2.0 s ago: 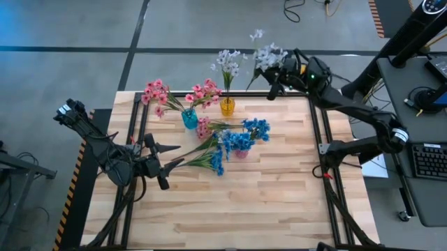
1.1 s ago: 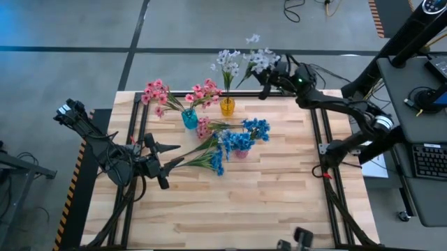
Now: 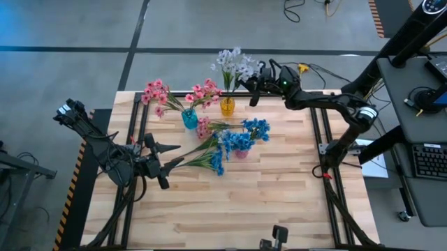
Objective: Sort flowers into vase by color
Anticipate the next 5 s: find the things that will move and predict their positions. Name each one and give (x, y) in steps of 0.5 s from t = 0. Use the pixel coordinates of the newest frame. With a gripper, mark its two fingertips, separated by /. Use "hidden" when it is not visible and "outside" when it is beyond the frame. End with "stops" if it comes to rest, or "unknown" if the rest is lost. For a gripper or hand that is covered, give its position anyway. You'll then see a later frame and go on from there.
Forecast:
white flower bunch: (242, 71) (242, 72) (242, 73) (242, 73) (242, 76) (242, 81) (242, 84) stops
robot's right gripper: (237, 78)/(237, 77) (236, 79)/(236, 78) (235, 80)/(235, 79) (235, 80)/(235, 79) (235, 81)/(236, 77) (234, 87)/(236, 79) (236, 90)/(239, 80) (238, 91)/(242, 81) (241, 92)/(246, 81) (248, 91)/(253, 80) (262, 91)/(268, 81)

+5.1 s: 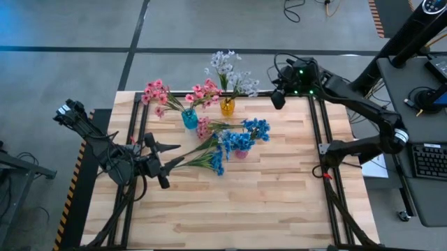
blue flower bunch: (209, 161) (209, 161) (209, 161) (209, 161) (209, 161) (209, 161) (209, 161) (209, 161) (209, 163) (209, 174) (205, 183)
robot's left gripper: (181, 146)/(184, 157) (189, 149)/(192, 159) (198, 167)/(198, 177) (194, 173)/(194, 182) (190, 170)/(190, 179) (190, 162)/(190, 171) (186, 160)/(187, 168) (186, 164)/(186, 167) (185, 167)/(185, 167) (184, 174)/(184, 174) (184, 178)/(184, 178)
robot's right gripper: (264, 92)/(271, 82) (281, 104)/(291, 98) (289, 114)/(298, 108) (287, 124)/(296, 118) (286, 132)/(295, 125) (284, 131)/(293, 124) (284, 132)/(293, 125) (283, 132)/(292, 126) (283, 132)/(292, 125) (284, 132)/(292, 125) (279, 117)/(288, 109)

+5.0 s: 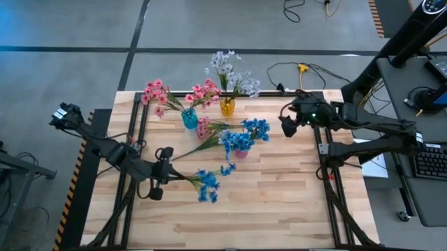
blue flower bunch: (205, 183) (193, 193) (187, 187) (189, 184) (201, 186) (213, 188) (222, 187) (225, 186) (228, 184) (230, 181) (233, 178)
robot's left gripper: (184, 178)/(184, 178) (187, 178)/(187, 178) (192, 173)/(192, 173) (204, 173)/(204, 173) (210, 175)/(210, 175) (215, 180)/(215, 180) (222, 179)/(222, 179) (224, 176)/(224, 176) (227, 177)/(227, 178) (227, 173)/(228, 183) (223, 169)/(224, 188)
robot's right gripper: (279, 117)/(288, 109) (271, 105)/(278, 94) (259, 130)/(262, 115) (247, 150)/(248, 133) (234, 169)/(234, 152) (223, 182)/(224, 164) (221, 186)/(220, 168) (220, 184)/(220, 169) (220, 181)/(220, 173) (221, 179)/(221, 177) (230, 175)/(230, 173)

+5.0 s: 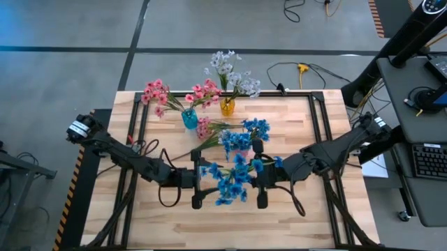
blue flower bunch: (233, 178) (245, 190) (259, 185) (270, 191) (280, 182) (289, 167) (283, 168) (276, 172) (274, 167) (267, 158) (266, 155)
robot's left gripper: (223, 169)/(224, 188) (208, 164)/(207, 184) (194, 155)/(193, 175) (193, 155)/(192, 175) (193, 155)/(192, 174) (189, 143)/(191, 162) stops
robot's right gripper: (230, 175)/(230, 173) (245, 187)/(244, 185) (261, 190)/(260, 188) (269, 193)/(269, 191) (273, 181)/(273, 179) (273, 165)/(274, 164) (265, 164)/(265, 162) (255, 170)/(255, 169) (255, 159)/(255, 158) (252, 152)/(252, 150) (251, 149)/(252, 147)

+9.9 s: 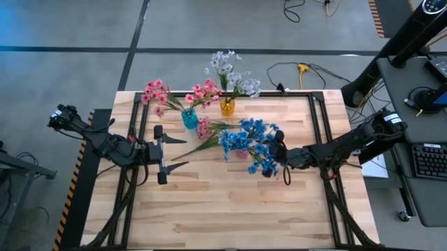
robot's right gripper: (250, 153)/(255, 141) (258, 151)/(263, 140) (264, 149)/(270, 138) (276, 148)/(282, 139) (272, 151)/(278, 142) (262, 155)/(266, 144) (253, 155)/(257, 144) (251, 153)/(256, 144) (251, 152)/(255, 145) stops

